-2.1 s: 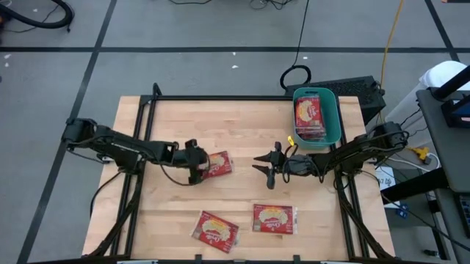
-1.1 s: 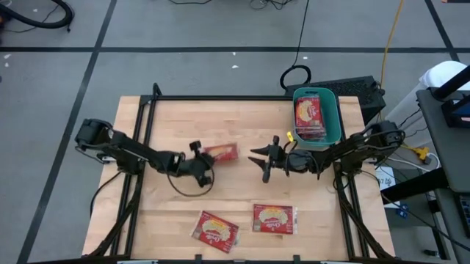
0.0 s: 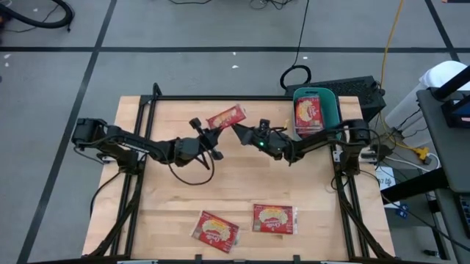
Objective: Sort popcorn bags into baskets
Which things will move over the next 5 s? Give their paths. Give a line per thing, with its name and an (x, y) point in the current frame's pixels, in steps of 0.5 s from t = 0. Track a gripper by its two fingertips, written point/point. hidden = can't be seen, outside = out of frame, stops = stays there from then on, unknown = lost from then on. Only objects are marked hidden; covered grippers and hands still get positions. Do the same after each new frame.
red popcorn bag: (226, 118) (225, 120) (223, 122) (262, 110) (301, 105) (316, 108) (319, 114) (315, 122) stops
robot's left gripper: (222, 126)/(223, 127) (223, 130)/(223, 131) (225, 135)/(228, 142) (222, 139)/(225, 148) (224, 140)/(226, 146) stops
robot's right gripper: (232, 125)/(236, 124) (226, 119)/(228, 120) (223, 120)/(224, 120) (256, 109)/(256, 109) (301, 102)/(302, 102) (317, 107)/(318, 106) (318, 111)/(322, 108) (320, 113)/(326, 108) (320, 108)/(327, 103) (309, 119)/(313, 116) (313, 115)/(313, 115)

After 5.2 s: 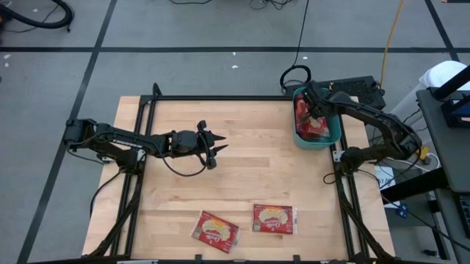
red popcorn bag: (215, 232) (215, 232) (215, 232) (215, 232) (217, 233) (218, 234) (221, 217) (224, 171) (229, 150) (236, 145) (239, 144)
robot's left gripper: (226, 138)/(228, 145) (226, 138)/(227, 145) (218, 161)/(218, 167) (205, 196)/(203, 209) (206, 207)/(203, 219) (208, 215)/(205, 223) (211, 211)/(211, 211) (218, 164)/(218, 164) (222, 137)/(222, 137) (223, 132)/(223, 132) (224, 137)/(224, 137)
robot's right gripper: (313, 111)/(314, 110) (313, 105)/(313, 105) (295, 113)/(295, 113) (265, 140)/(265, 140) (258, 159)/(258, 159) (255, 169)/(255, 169) (254, 170)/(254, 170) (255, 162)/(255, 162) (243, 167)/(244, 164) (229, 168)/(232, 162) (228, 160)/(230, 154)

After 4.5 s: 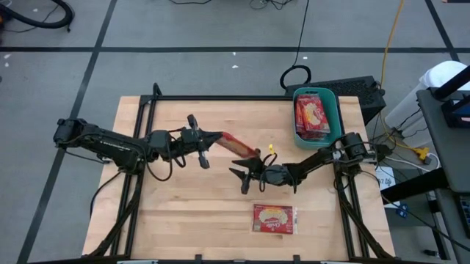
red popcorn bag: (236, 145) (239, 144) (240, 143) (241, 141) (239, 139) (238, 142) (240, 149) (243, 159) (245, 166) (245, 166) (242, 160)
robot's left gripper: (223, 132)/(223, 132) (224, 137)/(224, 137) (223, 134)/(223, 134) (224, 139)/(224, 140) (223, 133)/(223, 134) (220, 133)/(220, 133) (223, 139)/(224, 139) (225, 143)/(226, 151) (239, 152)/(239, 164) (250, 157)/(250, 164) (246, 156)/(246, 157)
robot's right gripper: (229, 168)/(232, 162) (228, 160)/(230, 154) (228, 159)/(230, 153) (235, 153)/(242, 142) (231, 161)/(235, 151) (230, 153)/(234, 143) (235, 155)/(236, 150) (245, 160)/(246, 158) (247, 169)/(248, 169) (249, 169)/(249, 168) (250, 164)/(250, 161)

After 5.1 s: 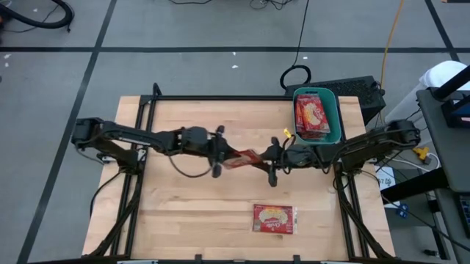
red popcorn bag: (242, 159) (230, 141) (236, 141) (246, 144) (268, 128) (290, 114) (306, 106) (309, 104) (313, 106) (319, 110) (318, 112)
robot's left gripper: (242, 154)/(242, 155) (224, 137)/(224, 137) (227, 135)/(228, 136) (240, 139)/(240, 141) (240, 136)/(241, 142) (239, 133)/(242, 143) (240, 138)/(242, 145) stops
robot's right gripper: (251, 164)/(252, 160) (246, 159)/(247, 149) (243, 151)/(245, 143) (244, 146)/(245, 144) (256, 142)/(256, 142) (296, 115)/(296, 114) (304, 109)/(305, 108) (312, 106)/(312, 106) (312, 104)/(313, 104) (326, 110)/(327, 109) (328, 109)/(334, 108)

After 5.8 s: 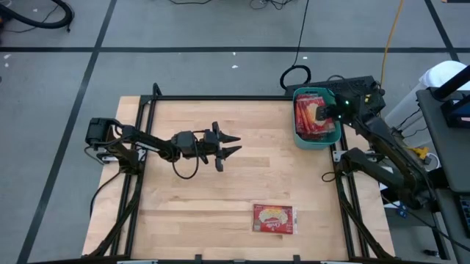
red popcorn bag: (274, 219) (274, 219) (274, 219) (274, 219) (274, 219) (274, 219) (274, 219) (274, 219) (271, 214) (252, 192) (228, 178)
robot's left gripper: (241, 139)/(242, 147) (245, 172)/(244, 180) (243, 185)/(242, 193) (255, 196)/(253, 204) (254, 195)/(253, 202) (255, 200)/(253, 208) (259, 207)/(256, 215) (264, 213)/(261, 220) (260, 201)/(258, 208) (237, 174)/(237, 181) (219, 168)/(220, 175)
robot's right gripper: (322, 105)/(329, 104) (295, 126)/(298, 122) (279, 149)/(281, 143) (268, 171)/(270, 163) (269, 170)/(271, 162) (269, 169)/(271, 161) (269, 168)/(272, 160) (270, 166)/(273, 158) (270, 166)/(273, 158) (270, 166)/(273, 159) (268, 172)/(270, 165)

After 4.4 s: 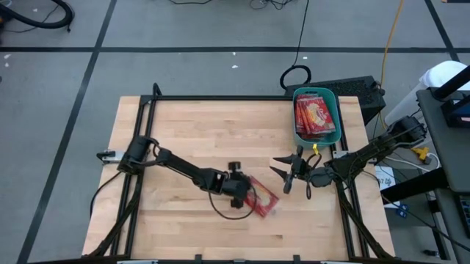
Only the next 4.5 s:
red popcorn bag: (258, 196) (228, 177) (227, 182) (227, 188) (227, 190) (229, 192) (231, 194) (233, 193) (232, 193) (237, 188)
robot's left gripper: (245, 180)/(245, 187) (219, 169)/(220, 176) (207, 164)/(209, 171) (214, 181)/(216, 188) (219, 176)/(220, 184) (217, 172)/(222, 185) (227, 183)/(228, 187) (229, 184)/(229, 184) (229, 185)/(229, 185) (229, 171)/(229, 173)
robot's right gripper: (270, 166)/(273, 159) (269, 169)/(272, 162) (250, 190)/(252, 182) (249, 187)/(252, 179) (250, 197)/(254, 191) (249, 197)/(252, 191) (251, 202)/(253, 195) (244, 207)/(243, 198) (242, 198)/(242, 194) (245, 192)/(244, 191)

